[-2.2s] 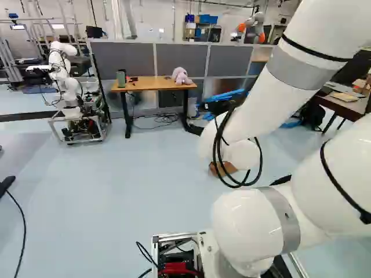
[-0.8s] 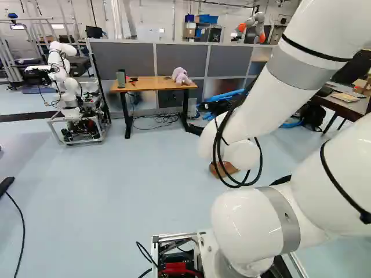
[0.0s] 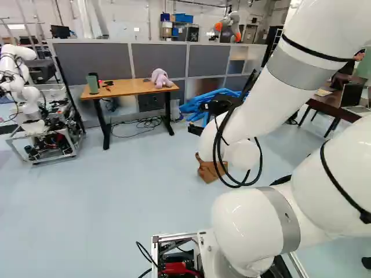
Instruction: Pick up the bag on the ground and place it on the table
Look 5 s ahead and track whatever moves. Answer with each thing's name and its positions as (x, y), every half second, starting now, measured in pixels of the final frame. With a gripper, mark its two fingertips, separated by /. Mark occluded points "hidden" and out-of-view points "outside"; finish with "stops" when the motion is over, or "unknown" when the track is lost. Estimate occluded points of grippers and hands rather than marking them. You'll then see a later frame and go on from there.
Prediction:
brown paper bag: (212, 166) (198, 169) (191, 173) (191, 181) (192, 189) (194, 198) (194, 204) (194, 208) stops

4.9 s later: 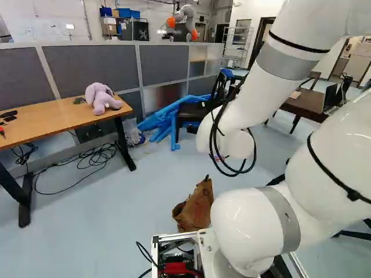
robot's right gripper: (191, 127)/(215, 126) (189, 130)/(212, 129) (187, 139)/(209, 137) (187, 149)/(209, 147) (187, 159)/(209, 157) (187, 165)/(209, 164) (187, 169)/(209, 168) (187, 172)/(208, 172) (187, 176)/(208, 177) (187, 179)/(208, 183) (188, 181)/(206, 190)

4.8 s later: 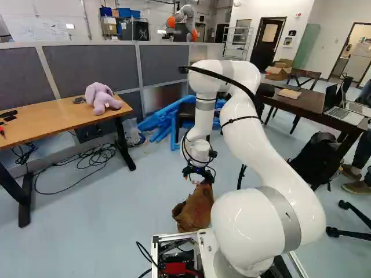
robot's right gripper: (187, 180)/(207, 187) (188, 183)/(205, 194) (189, 187)/(205, 200) (188, 191)/(204, 204) (188, 194)/(203, 206) (188, 197)/(203, 209) (189, 198)/(201, 209) (194, 204)/(195, 205) (195, 203)/(195, 204) (195, 200)/(196, 201) (195, 198)/(196, 198)

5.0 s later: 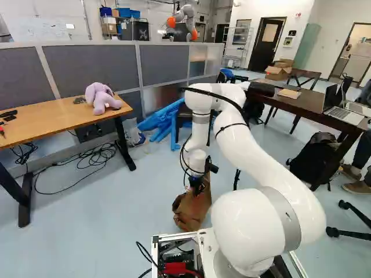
brown paper bag: (193, 206) (193, 204) (193, 202) (193, 200) (193, 198) (194, 195) (194, 192) (194, 188) (195, 185) (196, 181) (197, 177)
robot's right gripper: (195, 198)/(196, 198) (195, 194)/(196, 195) (195, 191)/(196, 191) (195, 190)/(196, 191) (196, 187)/(196, 188) (196, 184)/(197, 184) (197, 181)/(197, 181) (197, 178)/(198, 178) (198, 175)/(199, 175) (198, 171)/(199, 171) (200, 167)/(200, 167)

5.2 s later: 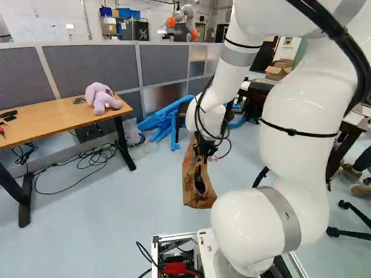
brown paper bag: (198, 175) (199, 170) (202, 164) (204, 159) (206, 152) (209, 145) (211, 137) (214, 127) (215, 117) (211, 110) (206, 106)
robot's right gripper: (200, 165)/(201, 166) (202, 161)/(203, 161) (204, 156)/(205, 156) (205, 151)/(206, 151) (208, 146)/(209, 146) (209, 138)/(210, 138) (210, 128)/(211, 128) (215, 119)/(216, 119) (213, 108)/(214, 108) (209, 102)/(210, 102) (205, 97)/(206, 97)

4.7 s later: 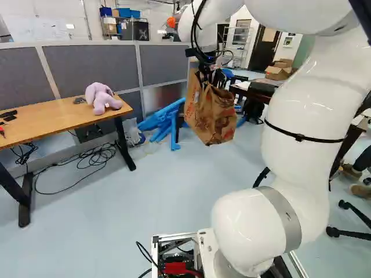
brown paper bag: (209, 108) (204, 105) (198, 100) (197, 93) (196, 87) stops
robot's right gripper: (208, 100)/(209, 100) (203, 95)/(204, 95) (196, 89)/(197, 89) (194, 81)/(195, 81) (194, 75)/(195, 75) stops

